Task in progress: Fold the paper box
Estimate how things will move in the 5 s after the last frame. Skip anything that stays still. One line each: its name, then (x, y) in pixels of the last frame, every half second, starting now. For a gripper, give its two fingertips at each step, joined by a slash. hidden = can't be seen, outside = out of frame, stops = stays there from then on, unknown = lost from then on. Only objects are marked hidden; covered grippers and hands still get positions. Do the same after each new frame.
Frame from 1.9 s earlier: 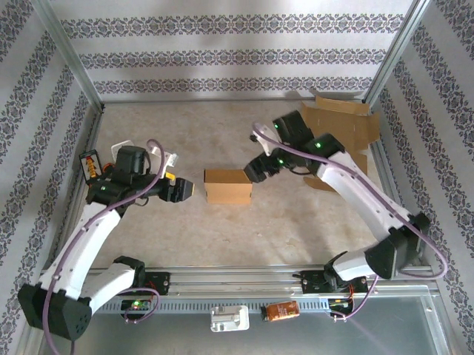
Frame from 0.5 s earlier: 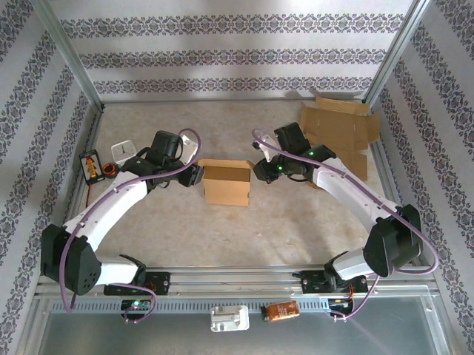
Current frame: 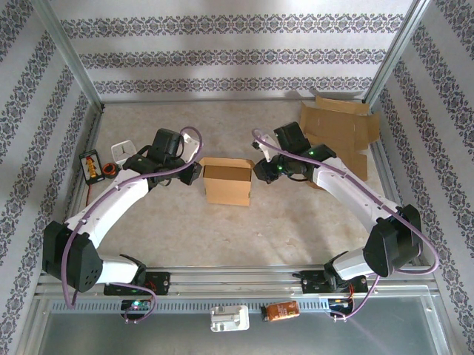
robot's left gripper: (197, 168)/(200, 170) (202, 170)/(202, 170) (205, 172)/(205, 172) (204, 172)/(204, 172) (204, 172)/(204, 172) (206, 172)/(206, 172) (207, 171)/(207, 171) (204, 174)/(204, 174) stops

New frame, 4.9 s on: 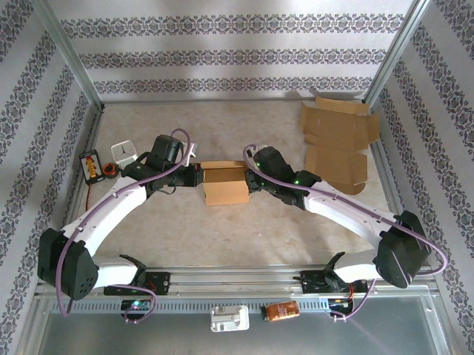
robot's left gripper: (204, 176)/(204, 176) (202, 178)/(202, 178) (199, 183)/(204, 183) (196, 181)/(205, 181) (195, 167)/(204, 165) (201, 168)/(205, 166) (203, 170)/(204, 170) (205, 182)/(206, 182) (193, 187)/(204, 184) (199, 186)/(209, 183) (200, 185)/(208, 183)
robot's right gripper: (248, 174)/(250, 174) (247, 175)/(250, 174) (246, 179)/(252, 178) (247, 180)/(259, 177) (248, 157)/(257, 159) (245, 166)/(250, 167) (246, 167)/(250, 167) (250, 179)/(254, 179) (254, 180)/(264, 180) (246, 177)/(255, 179) (242, 174)/(254, 178)

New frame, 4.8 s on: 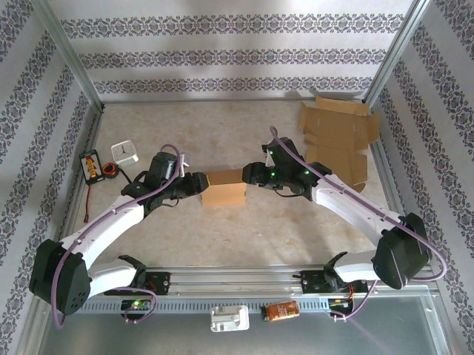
small brown cardboard box: (224, 187) (226, 198) (226, 208) (226, 216) (209, 178) (191, 137) stops
die-cut cardboard sheet: (338, 144) (338, 144) (338, 144) (338, 144) (338, 144) (338, 144) (338, 144) (338, 144) (336, 144) (320, 152) (282, 172)
robot's left gripper: (200, 185)/(208, 183) (200, 186)/(207, 183) (192, 215)/(205, 214) (201, 231)/(213, 227) (190, 178)/(196, 174) (169, 135)/(179, 128) (158, 116)/(176, 107) (219, 168)/(237, 171) (223, 174)/(241, 178) (223, 175)/(242, 179) (205, 162)/(227, 159)
robot's right gripper: (244, 176)/(256, 179) (243, 178)/(246, 179) (263, 214)/(276, 216) (242, 222)/(252, 224) (221, 173)/(227, 175) (196, 127)/(207, 131) (254, 102)/(279, 106) (342, 138)/(368, 145) (352, 136)/(374, 145) (352, 143)/(359, 146) (312, 141)/(312, 141)

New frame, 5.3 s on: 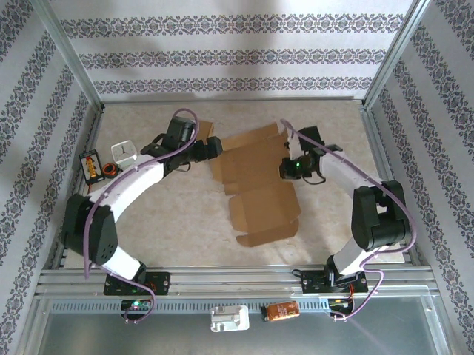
die-cut cardboard sheet: (259, 183) (256, 191) (261, 188) (275, 175) (275, 175) (272, 176) (269, 178) stops
robot's left gripper: (196, 154)/(218, 148) (199, 176)/(216, 173) (226, 166)/(226, 166) (236, 153)/(236, 153) (236, 152)/(236, 152) (233, 147)/(238, 151) (203, 139)/(218, 138) (228, 159)/(237, 153) (240, 150)/(244, 141) (245, 146)/(244, 134) (241, 152)/(238, 138)
robot's right gripper: (282, 173)/(282, 173) (278, 182)/(278, 182) (277, 152)/(299, 150) (286, 134)/(300, 113) (285, 135)/(288, 126) (284, 129)/(284, 129) (276, 126)/(276, 126) (272, 144)/(273, 144) stops

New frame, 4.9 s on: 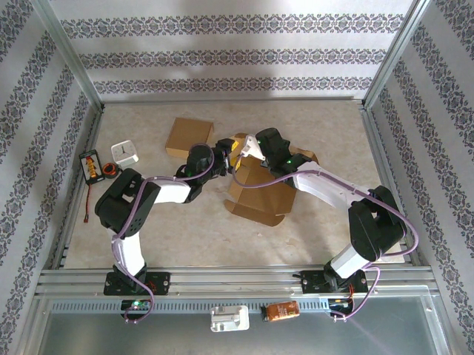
robot's left gripper: (239, 157)/(237, 144) (248, 147)/(246, 140) (248, 141)/(248, 141) (249, 142)/(248, 140) (248, 148)/(247, 138) (235, 124)/(244, 118) (246, 144)/(259, 145) (250, 145)/(263, 145) (254, 144)/(263, 143) (248, 148)/(262, 147) (241, 153)/(253, 155)
robot's right gripper: (272, 145)/(272, 145) (271, 146)/(272, 145) (260, 161)/(271, 145) (268, 138)/(282, 139) (267, 143)/(278, 146) stops

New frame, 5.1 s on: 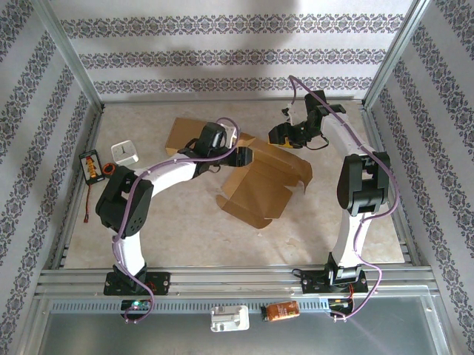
die-cut cardboard sheet: (264, 179) (265, 179) (264, 178) (264, 178) (265, 179) (268, 180) (270, 180) (270, 180) (270, 180) (259, 180) (239, 183)
robot's left gripper: (240, 154)/(251, 156) (237, 165)/(250, 168) (238, 162)/(252, 166) (243, 161)/(251, 163) (252, 160)/(259, 164) (253, 162)/(261, 167) (246, 146)/(256, 153) (227, 135)/(237, 144) (234, 146)/(238, 149) (243, 147)/(245, 147) (245, 144)/(247, 145)

